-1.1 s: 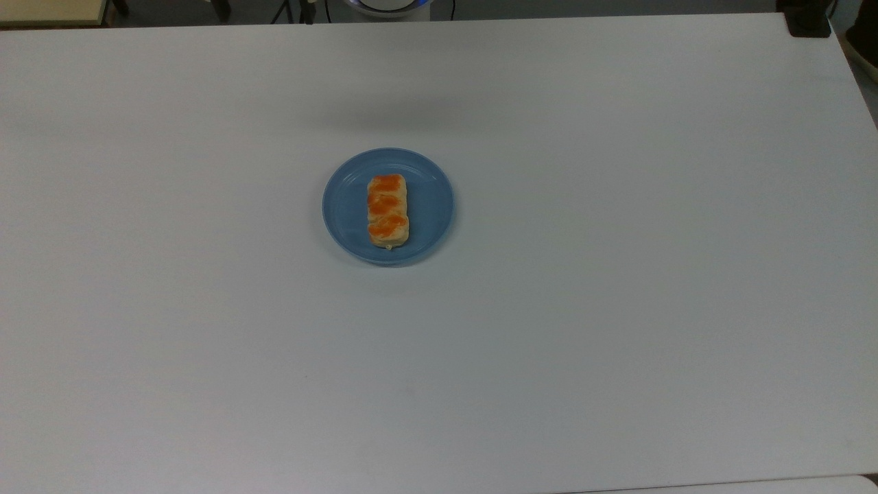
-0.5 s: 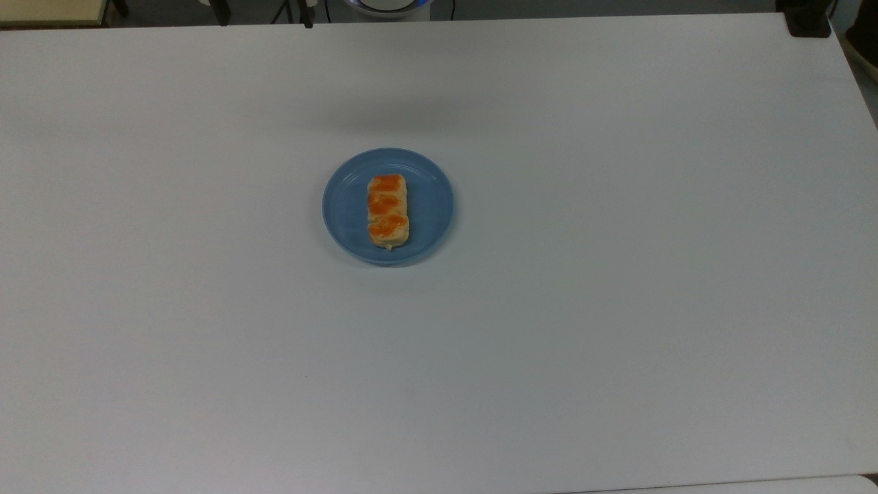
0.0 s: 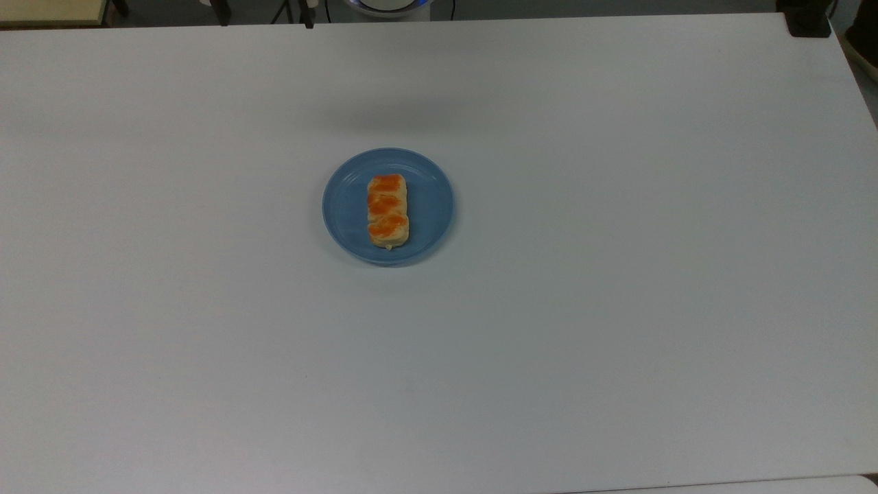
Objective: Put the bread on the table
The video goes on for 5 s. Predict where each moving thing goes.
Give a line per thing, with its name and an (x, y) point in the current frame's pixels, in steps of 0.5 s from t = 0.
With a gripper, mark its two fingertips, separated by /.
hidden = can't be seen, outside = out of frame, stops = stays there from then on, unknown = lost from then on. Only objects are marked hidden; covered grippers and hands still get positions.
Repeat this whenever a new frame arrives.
golden bread roll: (388, 211) (388, 211) (388, 211) (388, 211) (389, 212) (391, 218) (324, 232) (232, 250) (197, 254) (189, 252) (189, 252)
gripper: (230, 20)/(307, 23) (237, 43)/(310, 46) (255, 107)/(324, 107) (309, 171)/(369, 176) (359, 192)/(416, 197) (384, 205)/(416, 208) (317, 220)/(344, 222) (218, 241)/(246, 241) (180, 241)/(210, 240) (149, 230)/(213, 230) (161, 94)/(229, 112)

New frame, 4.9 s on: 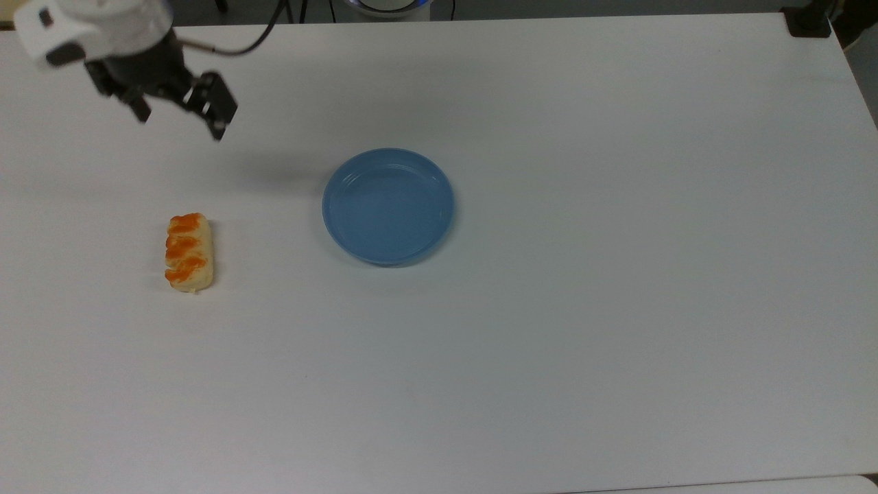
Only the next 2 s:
gripper: (151, 115)/(218, 133) (200, 27)/(272, 48) (199, 27)/(278, 33) (236, 38)/(315, 40) (224, 18)/(304, 21)

